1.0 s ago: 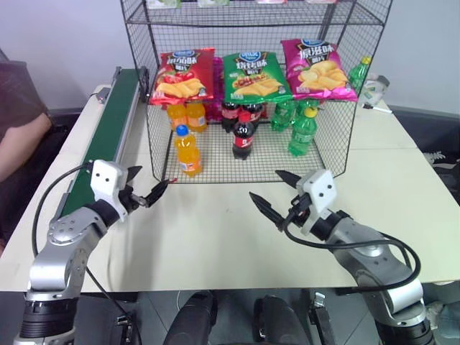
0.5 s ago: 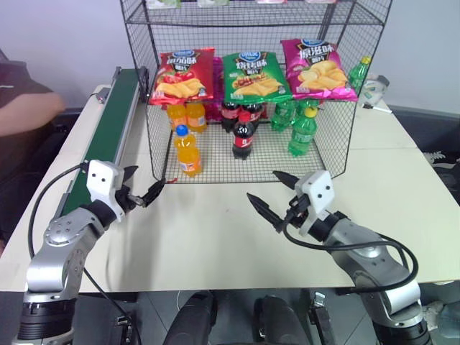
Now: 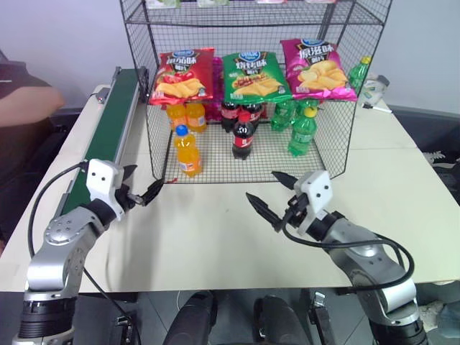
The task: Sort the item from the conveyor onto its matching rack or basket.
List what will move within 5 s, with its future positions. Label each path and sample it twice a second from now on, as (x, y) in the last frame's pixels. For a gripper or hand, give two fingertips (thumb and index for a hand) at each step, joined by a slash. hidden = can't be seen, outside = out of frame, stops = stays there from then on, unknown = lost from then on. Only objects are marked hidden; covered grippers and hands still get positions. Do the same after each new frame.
orange soda bottle with blue cap: (188, 152) (188, 152) (175, 141) (112, 89) (95, 56) (112, 63) (109, 76) (103, 88) (95, 104) (86, 122) (76, 143)
left gripper: (137, 165)/(165, 178) (136, 164)/(164, 177) (134, 160)/(163, 172) (125, 158)/(155, 167) (92, 161)/(126, 164) (63, 165)/(101, 164) (56, 166)/(95, 165) (44, 167)/(84, 165) (53, 164)/(92, 163) (58, 162)/(96, 161) (50, 160)/(88, 156)
right gripper: (245, 192)/(272, 171) (246, 197)/(272, 176) (244, 192)/(271, 170) (244, 189)/(271, 168) (240, 191)/(265, 170) (232, 191)/(256, 169) (229, 192)/(253, 169) (229, 192)/(252, 169) (227, 191)/(251, 168) (225, 189)/(250, 166) (225, 187)/(250, 165)
human hand: outside (111, 146)/(126, 142) (161, 124)/(173, 126) (78, 62)/(96, 53) (71, 33)/(89, 31) (78, 43)/(94, 38) (55, 52)/(72, 43) outside outside outside outside

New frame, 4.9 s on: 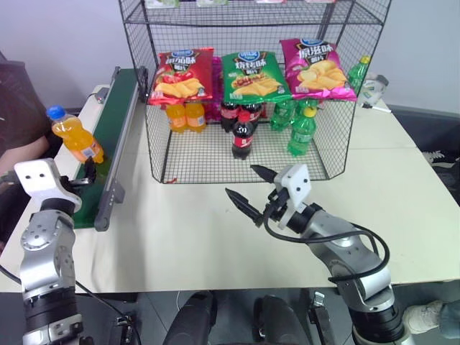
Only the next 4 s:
orange soda bottle with blue cap: (78, 138) (67, 163) (67, 168) (140, 153) (177, 147) (185, 150) (183, 152) (180, 153) (178, 153)
left gripper: (50, 160)/(91, 157) (46, 158)/(79, 154) (48, 153)/(77, 148) (126, 138)/(153, 139) (165, 135)/(188, 136) (173, 137)/(195, 139) (163, 132)/(198, 134) (155, 134)/(185, 141) (144, 141)/(173, 152)
right gripper: (225, 188)/(250, 165) (224, 187)/(250, 165) (224, 185)/(249, 163) (224, 184)/(249, 162) (230, 183)/(257, 162) (236, 183)/(264, 163) (234, 180)/(262, 158) stops

